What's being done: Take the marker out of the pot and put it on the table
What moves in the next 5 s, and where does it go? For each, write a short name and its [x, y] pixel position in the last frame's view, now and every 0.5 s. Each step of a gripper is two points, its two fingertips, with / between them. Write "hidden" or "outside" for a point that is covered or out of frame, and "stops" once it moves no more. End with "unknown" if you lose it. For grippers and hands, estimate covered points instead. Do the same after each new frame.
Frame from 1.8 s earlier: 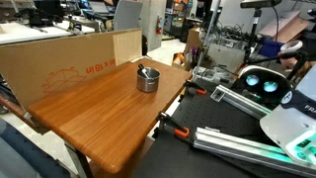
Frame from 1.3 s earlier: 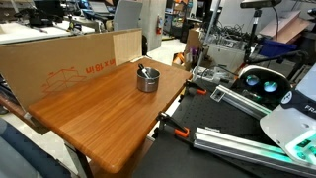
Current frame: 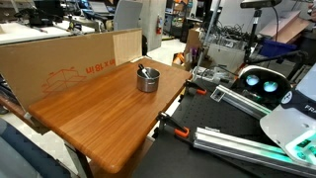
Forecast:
black and white marker: [148, 76] [148, 76] [148, 76] [148, 76] [148, 76] [148, 76] [147, 76] [146, 76] [145, 77] [145, 72] [144, 56]
gripper: [206, 12]/[200, 17] [205, 16]/[199, 20] [194, 30]/[188, 31] [175, 44]/[165, 47] [161, 55]/[149, 60] [152, 61]/[139, 67] [148, 67]/[134, 73] [142, 68]/[135, 71] [138, 68]/[135, 70] [138, 66]/[135, 67] [138, 45]/[134, 46]

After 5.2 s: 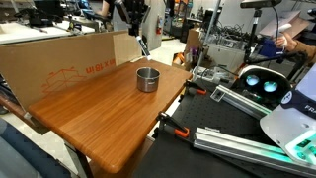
black and white marker: [143, 46] [145, 59] [143, 84] [137, 92] [131, 98] [128, 100] [129, 98] [128, 100] stops
gripper: [136, 35]/[133, 35] [136, 47]/[132, 48] [133, 75]/[130, 77] [128, 89]/[125, 92] [118, 94]/[115, 97] [115, 95]/[111, 99] [116, 89]/[105, 101] [116, 86]/[102, 101] [108, 75]/[92, 89] [104, 50]/[82, 60] [107, 49]/[86, 59]

